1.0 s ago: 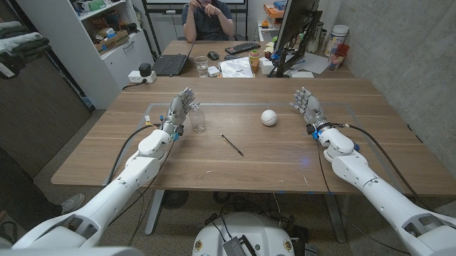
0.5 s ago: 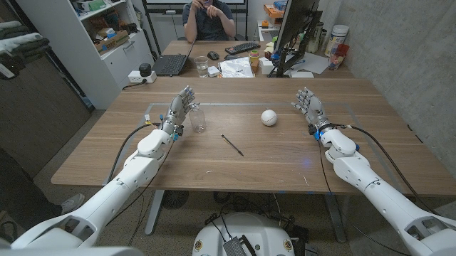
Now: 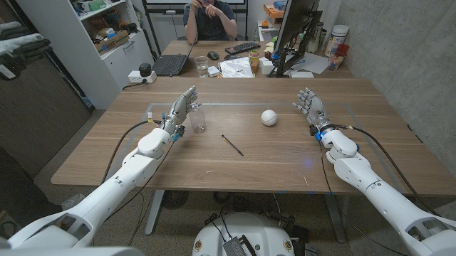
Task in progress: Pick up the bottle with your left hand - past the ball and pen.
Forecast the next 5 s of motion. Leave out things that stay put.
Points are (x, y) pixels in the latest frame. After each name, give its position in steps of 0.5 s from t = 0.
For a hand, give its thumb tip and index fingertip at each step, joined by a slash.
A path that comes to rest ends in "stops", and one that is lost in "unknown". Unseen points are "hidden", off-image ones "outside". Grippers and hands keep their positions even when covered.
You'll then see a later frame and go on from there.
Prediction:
clear plastic bottle: (197, 119) (197, 119) (197, 119) (198, 119) (199, 120) (202, 121) (201, 122) (200, 117) (199, 108) (198, 99) (198, 91)
left robot hand: (202, 104)/(194, 86) (204, 94)/(197, 88) (208, 103)/(201, 90) (212, 112)/(204, 93) (214, 116)/(206, 96) (214, 119)/(206, 97) (215, 119)/(212, 104) (215, 115)/(209, 102) (214, 105)/(209, 92) (213, 95)/(208, 81) (213, 85)/(207, 72)
human hand on the right: (207, 9)/(207, 15) (204, 11)/(205, 16) (205, 12)/(206, 17) (206, 12)/(206, 18) (206, 11)/(206, 17) (205, 11)/(206, 17) (205, 11)/(206, 17) (205, 11)/(206, 17) (212, 8)/(211, 12) (218, 4)/(217, 7) (224, 3)/(224, 3)
gloved human hand: (21, 24)/(42, 36) (19, 26)/(45, 36) (16, 26)/(44, 36) (15, 28)/(43, 37) (18, 30)/(44, 37) (21, 33)/(46, 39) (16, 41)/(47, 40) stops

